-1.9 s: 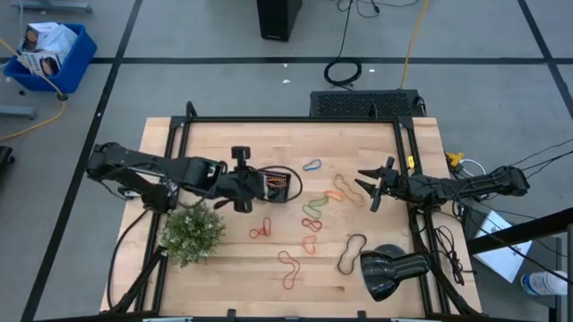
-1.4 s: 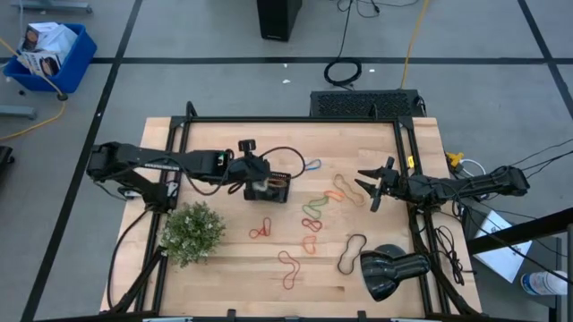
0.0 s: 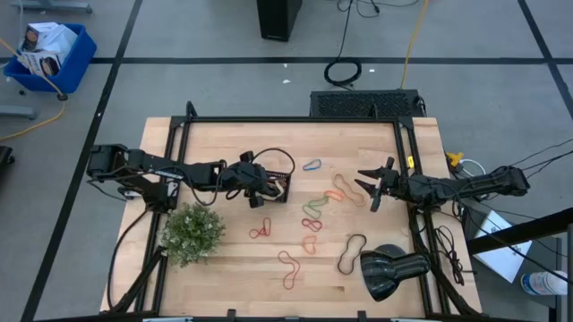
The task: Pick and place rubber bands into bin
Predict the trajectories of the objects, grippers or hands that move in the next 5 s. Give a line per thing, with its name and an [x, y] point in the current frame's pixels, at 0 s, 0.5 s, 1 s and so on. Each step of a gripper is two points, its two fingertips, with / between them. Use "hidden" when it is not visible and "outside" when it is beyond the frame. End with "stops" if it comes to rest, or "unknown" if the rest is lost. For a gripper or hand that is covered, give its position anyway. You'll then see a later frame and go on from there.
robot's left gripper: [270, 176]/[271, 179] [270, 176]/[271, 179] [270, 176]/[271, 179] [270, 174]/[272, 181] [269, 172]/[272, 183] [270, 173]/[272, 185] [274, 198]/[272, 210] [263, 219]/[261, 232] [262, 223]/[262, 234] [262, 224]/[262, 236] [262, 228]/[262, 232]

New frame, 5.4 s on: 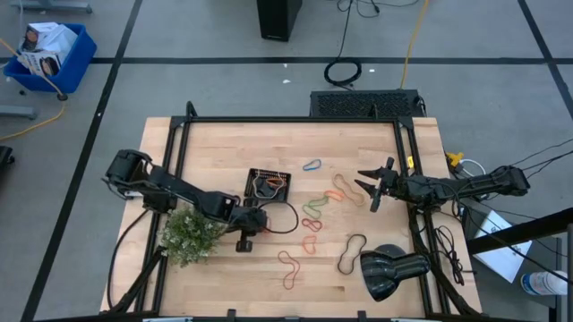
red rubber band: [261, 229] [262, 213] [268, 191] [273, 184] stops
robot's left gripper: [261, 231]/[261, 232] [260, 224]/[260, 224] [268, 195]/[268, 196] [273, 179]/[273, 179] [273, 180]/[273, 180] [272, 181]/[272, 183] [272, 181]/[272, 183] [274, 177]/[275, 185] [271, 172]/[274, 184] [269, 172]/[272, 184] [262, 164]/[264, 176]

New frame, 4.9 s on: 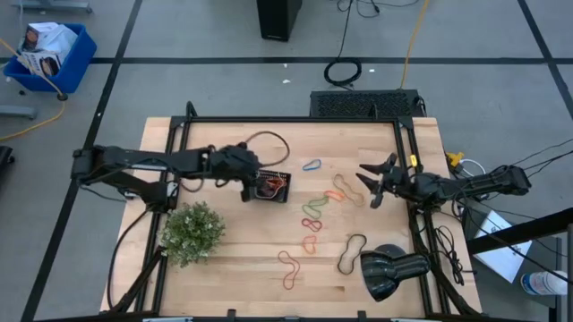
blue rubber band: [312, 165] [312, 165] [312, 165] [312, 165] [312, 165] [312, 165] [312, 165] [312, 165] [312, 164] [304, 165] [292, 167]
robot's left gripper: [265, 167]/[267, 179] [240, 159]/[243, 171] [224, 153]/[229, 164] stops
robot's right gripper: [357, 173]/[360, 166] [353, 168]/[357, 161] [329, 161]/[333, 155] [319, 156]/[324, 152] [316, 159]/[321, 154] [314, 159]/[320, 155] [315, 162]/[320, 158] [319, 162]/[321, 161] [319, 161]/[319, 161] [306, 157]/[306, 157] [296, 157]/[296, 157]

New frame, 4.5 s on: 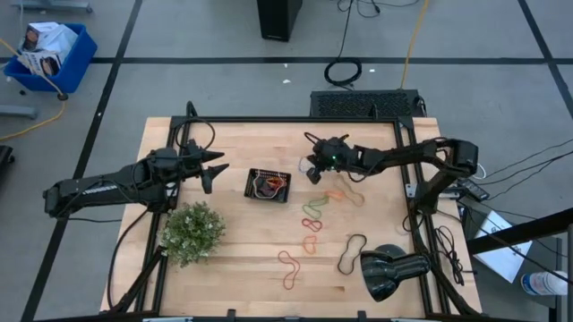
blue rubber band: [304, 165] [292, 167] [282, 172] [273, 177] [266, 184] stops
robot's right gripper: [306, 157]/[306, 157] [296, 157]/[296, 157] [282, 158]/[282, 158] [275, 165]/[275, 165] [271, 176]/[271, 176] [273, 179]/[273, 179] [271, 179]/[272, 177] [272, 184]/[274, 174] [297, 185]/[299, 175] [333, 193]/[334, 183] [342, 205]/[340, 196]

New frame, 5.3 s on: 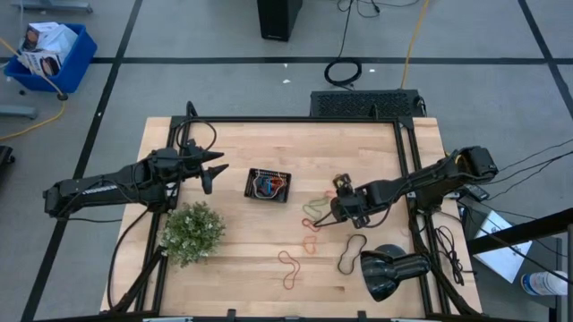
orange rubber band: [334, 195] [334, 195] [334, 195] [334, 195] [334, 195] [330, 191] [313, 178] [296, 164] [282, 157] [280, 177] [279, 182]
robot's right gripper: [343, 203]/[339, 195] [341, 204]/[337, 196] [344, 200]/[340, 192] [343, 200]/[340, 192] [341, 198]/[340, 195] [337, 194]/[337, 194] [314, 184]/[314, 184] [301, 163]/[301, 163] [284, 154]/[284, 154] [276, 173]/[276, 173] [276, 187]/[276, 187]

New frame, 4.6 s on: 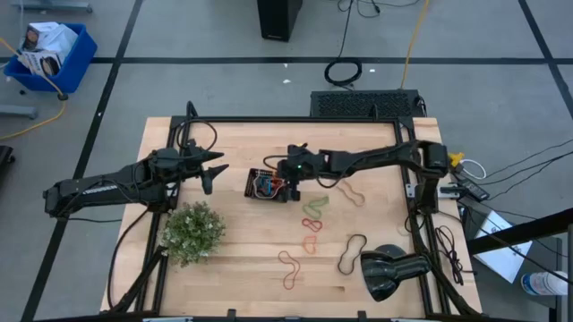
robot's right gripper: [276, 175]/[276, 175] [277, 189]/[277, 188] [277, 189]/[277, 187] [277, 193]/[277, 184] [290, 180]/[291, 170] [331, 176]/[336, 168] [336, 179]/[341, 173] [339, 178]/[345, 172] [341, 182]/[345, 177] [340, 179]/[341, 179] [330, 176]/[330, 176]

